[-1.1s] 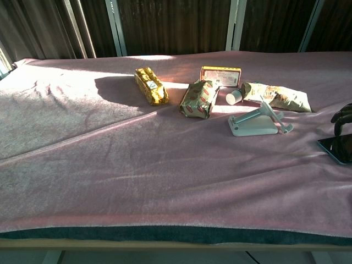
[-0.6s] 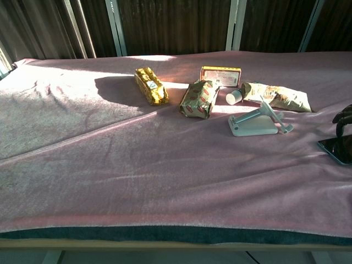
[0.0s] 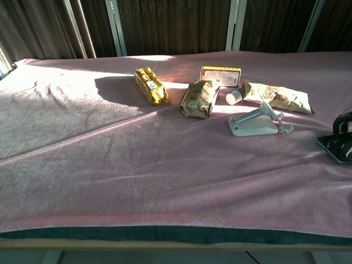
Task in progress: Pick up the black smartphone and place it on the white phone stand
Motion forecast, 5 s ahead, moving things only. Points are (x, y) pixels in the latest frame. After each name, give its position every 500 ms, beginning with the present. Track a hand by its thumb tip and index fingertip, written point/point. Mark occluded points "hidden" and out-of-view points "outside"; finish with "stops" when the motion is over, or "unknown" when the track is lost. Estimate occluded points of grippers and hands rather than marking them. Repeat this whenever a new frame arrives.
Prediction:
black smartphone: (345, 146) (349, 128) (345, 132) (344, 114) (329, 97) (311, 86) (297, 86) (285, 90) (281, 94) stops
black five-fingered robot hand: (351, 152)/(336, 135) (351, 132)/(345, 117) (351, 136)/(340, 121) (351, 116)/(336, 103) (338, 99)/(327, 74) (317, 93)/(316, 51) (302, 88)/(302, 51) (287, 89)/(287, 57) (282, 93)/(281, 64) (281, 94)/(279, 66) (282, 95)/(279, 68)

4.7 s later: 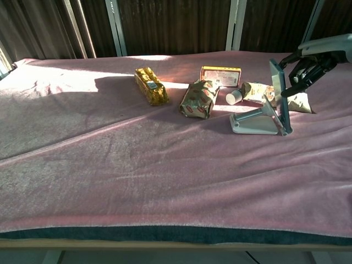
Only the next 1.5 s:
black smartphone: (280, 96) (281, 98) (272, 101) (269, 101)
black five-fingered robot hand: (281, 94)/(279, 66) (282, 96)/(279, 69) (285, 100)/(272, 69) outside

